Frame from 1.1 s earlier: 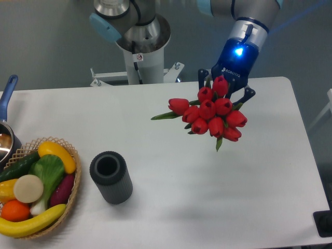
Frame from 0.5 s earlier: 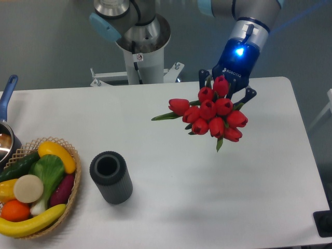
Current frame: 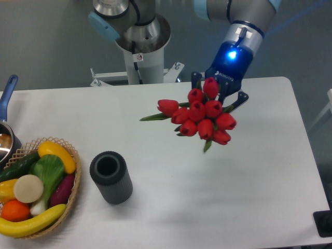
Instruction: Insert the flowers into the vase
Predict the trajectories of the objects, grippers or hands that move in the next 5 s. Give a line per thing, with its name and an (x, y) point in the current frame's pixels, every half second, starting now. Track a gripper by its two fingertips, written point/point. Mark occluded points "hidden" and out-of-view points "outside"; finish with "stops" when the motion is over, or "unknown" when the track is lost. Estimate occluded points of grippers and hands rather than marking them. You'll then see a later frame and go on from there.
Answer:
red tulip bouquet: (199, 114) (158, 102) (117, 90) (92, 99) (84, 108) (86, 119) (89, 136) (90, 146) (93, 153) (97, 157) (103, 157)
gripper: (208, 127)/(195, 121) (169, 122)/(157, 113) (124, 115)/(114, 104) (96, 127)/(89, 115) (88, 133)/(81, 120) (91, 141)/(85, 129) (93, 153)/(87, 141) (93, 161)/(87, 149) (96, 166)/(90, 155) (99, 171)/(93, 159) (103, 175)/(93, 154)

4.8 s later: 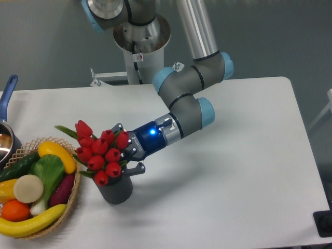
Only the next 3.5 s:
red tulip bouquet: (101, 157) (105, 157) (103, 154) (101, 148) (101, 144) stops
gripper: (101, 174)/(92, 156) (109, 178)/(94, 149) (112, 179)/(97, 150) (128, 173)/(111, 146) (142, 161)/(123, 138) (198, 139)/(171, 123) (270, 98)/(236, 92) (284, 66)/(257, 56)

